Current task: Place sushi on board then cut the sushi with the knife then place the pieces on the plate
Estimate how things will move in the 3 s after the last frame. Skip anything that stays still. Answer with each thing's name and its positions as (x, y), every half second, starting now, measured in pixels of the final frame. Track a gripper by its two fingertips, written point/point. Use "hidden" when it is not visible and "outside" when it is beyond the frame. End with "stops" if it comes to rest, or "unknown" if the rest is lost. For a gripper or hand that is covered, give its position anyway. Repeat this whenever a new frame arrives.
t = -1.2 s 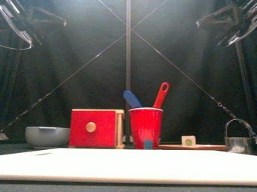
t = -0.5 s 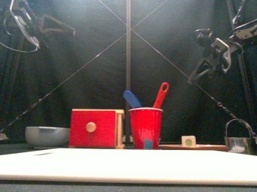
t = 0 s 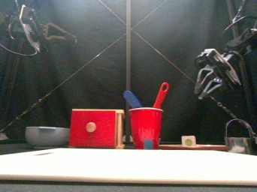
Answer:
wooden cube with green circle: (189, 142) (189, 142) (189, 142) (189, 142) (189, 142) (189, 134) (190, 123)
robot's left gripper: (70, 36)/(69, 36) (70, 34)/(70, 34) (71, 41)/(71, 41) (70, 44)/(70, 44) (70, 46)/(70, 46) stops
robot's right gripper: (193, 88)/(204, 100) (187, 104)/(206, 114) (176, 113)/(196, 119) (176, 126)/(197, 129) (176, 136)/(198, 138) (180, 136)/(196, 137) (183, 104)/(202, 107)

